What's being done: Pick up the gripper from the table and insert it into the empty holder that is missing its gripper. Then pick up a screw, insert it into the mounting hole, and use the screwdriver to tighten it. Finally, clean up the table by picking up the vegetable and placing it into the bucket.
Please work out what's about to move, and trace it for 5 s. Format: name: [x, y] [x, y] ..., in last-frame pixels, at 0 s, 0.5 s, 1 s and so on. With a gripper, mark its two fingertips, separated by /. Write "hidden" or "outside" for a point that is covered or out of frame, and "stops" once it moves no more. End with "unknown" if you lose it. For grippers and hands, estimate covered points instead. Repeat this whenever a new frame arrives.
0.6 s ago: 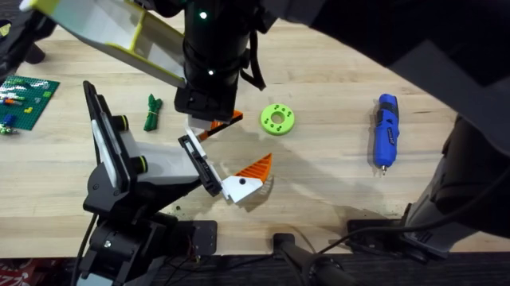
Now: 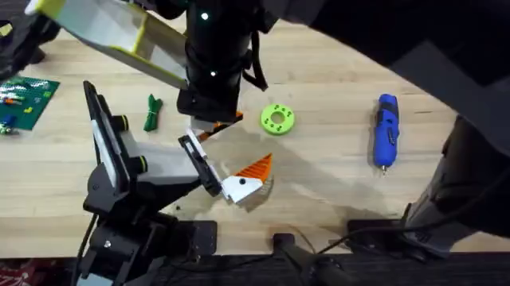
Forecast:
robot's left gripper: [243, 118]/[270, 155] [243, 118]/[270, 155] [243, 119]/[270, 155] [243, 119]/[270, 155] [243, 119]/[270, 155] [243, 118]/[270, 154] [243, 118]/[270, 154] [243, 118]/[270, 154] [243, 118]/[270, 154] [243, 118]/[270, 154] [249, 126]/[263, 145]
robot's right gripper: [207, 116]/[207, 116] [206, 116]/[206, 116] [205, 120]/[205, 120] [205, 120]/[205, 120] [205, 120]/[205, 120] [206, 139]/[212, 92] [202, 119]/[212, 68] [302, 26]/outside [341, 53]/[390, 36] [348, 45]/[399, 30] [387, 47]/[439, 47]

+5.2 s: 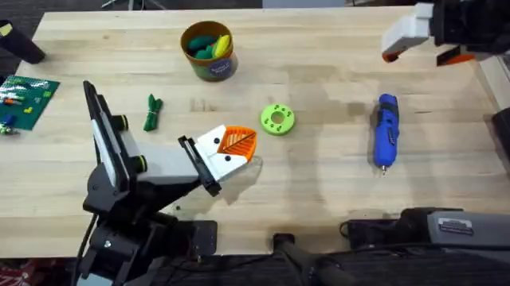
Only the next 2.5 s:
robot's right gripper: [391, 55]/[440, 59] [379, 91]/[418, 100] [370, 115]/[406, 123] [370, 120]/[406, 126] [370, 117]/[406, 123] [383, 116]/[394, 118]

